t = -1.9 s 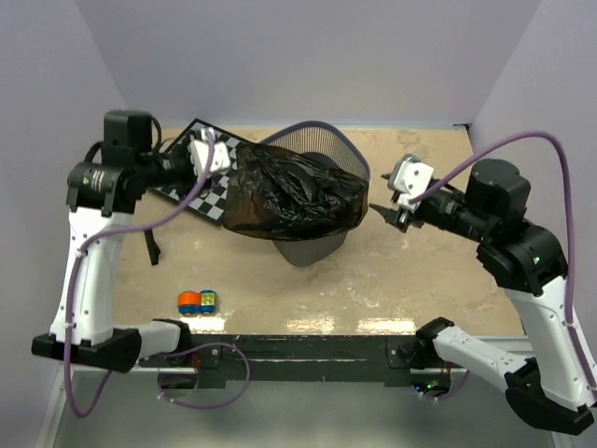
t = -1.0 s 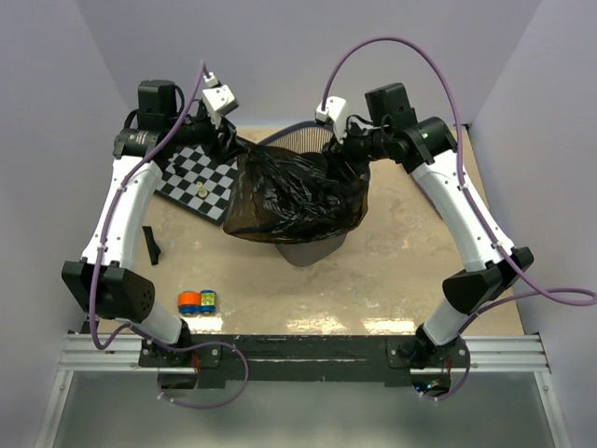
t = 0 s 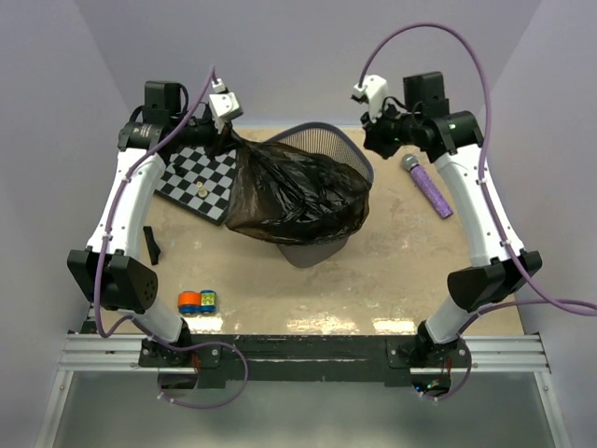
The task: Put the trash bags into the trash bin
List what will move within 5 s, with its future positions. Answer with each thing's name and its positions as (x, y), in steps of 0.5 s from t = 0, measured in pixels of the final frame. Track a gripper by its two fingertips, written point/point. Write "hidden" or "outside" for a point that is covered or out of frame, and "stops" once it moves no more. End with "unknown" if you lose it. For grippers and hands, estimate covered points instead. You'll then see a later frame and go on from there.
black trash bag: (293, 194) (294, 188) (297, 184) (301, 175) (308, 173) (314, 170) (316, 166) (318, 168) stops
robot's left gripper: (245, 144)/(245, 144) (242, 132)/(242, 132) (241, 125)/(241, 125) (240, 122)/(240, 122) (249, 122)/(249, 122) (260, 123)/(260, 123) (267, 119)/(267, 119) (275, 123)/(275, 123) (285, 153)/(285, 153) (251, 150)/(257, 154) (244, 166)/(252, 188)
robot's right gripper: (365, 145)/(365, 145) (344, 156)/(354, 139) (344, 170)/(351, 158) (361, 139)/(361, 139) (374, 142)/(374, 142) (377, 146)/(377, 146) (372, 144)/(372, 144) (357, 148)/(357, 148) (359, 166)/(359, 166) (390, 160)/(400, 156) (383, 202)/(396, 175)

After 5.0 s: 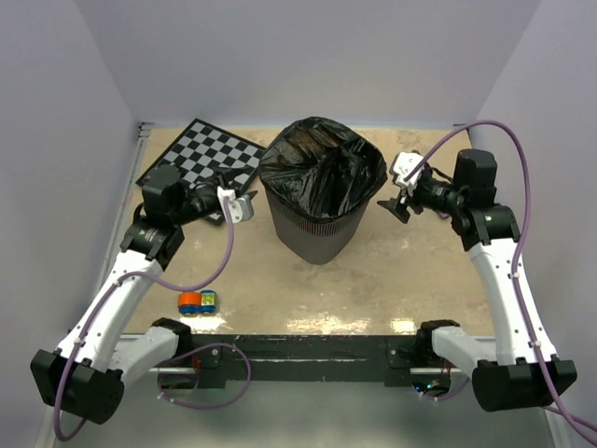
robot's left gripper: (250, 168)/(256, 189) (264, 168)/(266, 174) (260, 170)/(260, 170) (264, 187)/(264, 187) (248, 173)/(254, 179) (258, 160)/(262, 163) (261, 152)/(262, 153) (267, 145)/(269, 144) (259, 145)/(263, 146) (260, 145)/(260, 145) (246, 157)/(246, 157)
robot's right gripper: (380, 200)/(392, 172) (373, 190)/(382, 169) (372, 191)/(372, 191) (370, 206)/(370, 206) (371, 201)/(371, 201) (372, 196)/(372, 196) (371, 197)/(372, 195) (370, 196)/(371, 195) (369, 195)/(369, 194) stops

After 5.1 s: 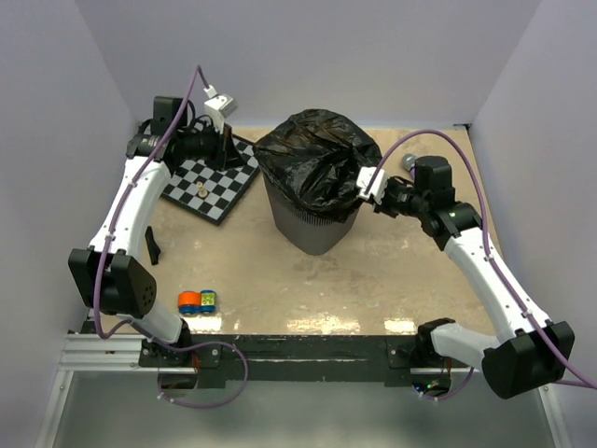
black trash bag: (318, 163) (318, 163) (318, 163) (318, 164) (319, 164) (318, 165) (318, 168) (320, 171) (320, 171) (330, 172) (341, 173)
grey mesh trash bin: (316, 182) (316, 182) (316, 182) (316, 182) (316, 182) (317, 182) (317, 183) (318, 183) (318, 183) (327, 184) (338, 184)
robot's left gripper: (246, 162)/(246, 162) (245, 146)/(254, 161) (249, 144)/(258, 146) (255, 147)/(258, 147) (256, 150)/(256, 150) (251, 160)/(251, 160) (258, 181)/(258, 181) (264, 197)/(264, 197) (239, 165)/(248, 173) (267, 163)/(274, 176) (286, 175)/(286, 175)
robot's right gripper: (364, 196)/(365, 194) (363, 196)/(364, 194) (363, 196)/(363, 194) (363, 196)/(363, 194) (364, 196)/(364, 195) (361, 199)/(361, 199) (359, 211)/(359, 211) (351, 225)/(351, 225) (355, 232)/(356, 204) (323, 238)/(323, 205) (332, 230)/(335, 198)

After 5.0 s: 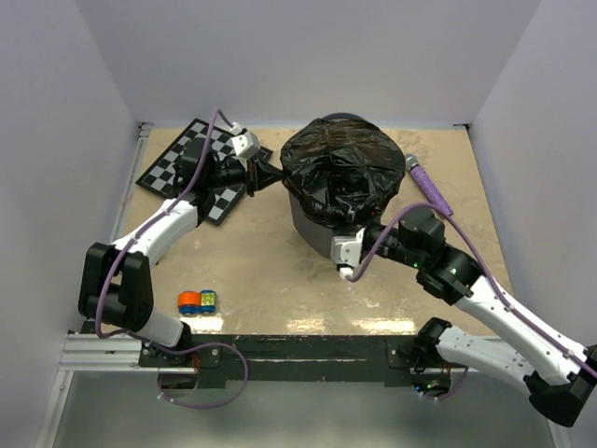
black trash bag: (341, 173) (341, 175) (341, 175) (341, 177) (341, 184) (341, 184) (341, 186) (342, 188) (343, 184) (345, 169) (346, 160)
robot's left gripper: (286, 175)/(286, 175) (284, 177)/(284, 177) (283, 178)/(283, 178) (282, 190)/(282, 190) (271, 191)/(277, 201) (260, 123)/(268, 140) (264, 127)/(270, 143) (275, 149)/(280, 167) (279, 149)/(285, 166) (282, 138)/(289, 155) (283, 133)/(290, 149)
robot's right gripper: (332, 230)/(335, 198) (337, 244)/(334, 222) (333, 239)/(333, 220) (332, 239)/(332, 239) (338, 258)/(337, 248) (347, 179)/(359, 154) (336, 140)/(343, 120) (340, 156)/(345, 134) (340, 147)/(342, 142) (347, 108)/(347, 108) (353, 99)/(353, 99)

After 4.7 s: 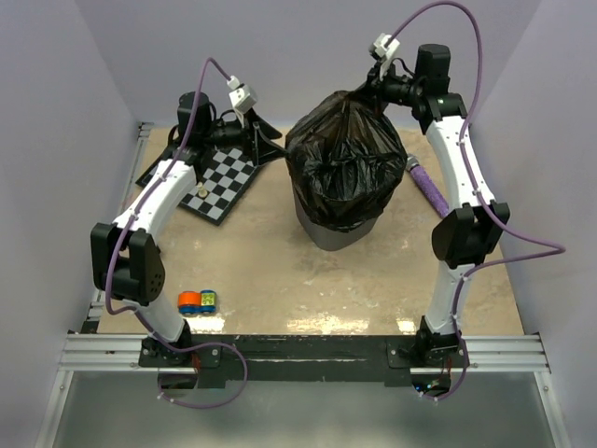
black trash bag: (346, 161) (346, 159) (350, 162) (352, 160) (354, 159) (361, 161) (363, 157) (363, 156) (355, 143) (348, 131) (335, 131)
grey mesh trash bin: (341, 179) (342, 179) (348, 182) (350, 183) (351, 184) (357, 181) (359, 179) (359, 178) (352, 166) (346, 155) (331, 154)
robot's left gripper: (282, 136)/(289, 152) (284, 134)/(290, 150) (292, 142)/(292, 142) (284, 157)/(284, 157) (289, 137)/(289, 145) (302, 151)/(302, 153) (298, 151)/(300, 162) (303, 193)/(309, 209) (300, 176)/(311, 194) (249, 141)/(265, 156) (247, 142)/(263, 151)
robot's right gripper: (351, 96)/(351, 96) (351, 105)/(351, 105) (355, 119)/(367, 111) (402, 107)/(426, 89) (402, 170)/(423, 148) (403, 199)/(419, 171) (415, 154)/(440, 136) (423, 155)/(440, 153) (383, 199)/(397, 195) (369, 220)/(378, 214) (399, 170)/(410, 168)

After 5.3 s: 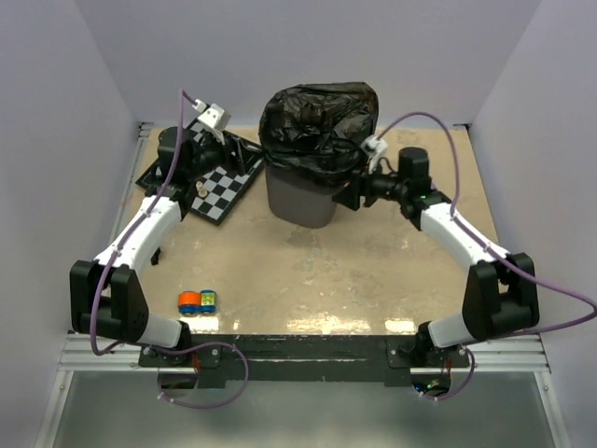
black trash bag: (318, 132) (312, 136) (311, 137) (311, 138) (312, 138) (312, 137) (309, 138) (310, 143) (310, 152) stops
grey mesh trash bin: (312, 155) (309, 159) (309, 160) (309, 160) (309, 160) (309, 160) (309, 160) (309, 163) stops
robot's left gripper: (247, 142)/(263, 153) (223, 142)/(242, 155) (230, 125)/(243, 134) (247, 132)/(256, 137) (250, 133)/(251, 134) (251, 135)/(251, 135) (255, 142)/(256, 142) (257, 157)/(257, 157) (258, 175)/(258, 175) stops
robot's right gripper: (335, 196)/(346, 189) (364, 188)/(374, 176) (385, 125)/(403, 117) (366, 111)/(379, 104) (363, 115)/(376, 109) (368, 112)/(369, 111) (350, 122)/(350, 122) (353, 150)/(353, 150) (369, 152)/(373, 149) (365, 176)/(376, 150) (359, 176)/(362, 167)

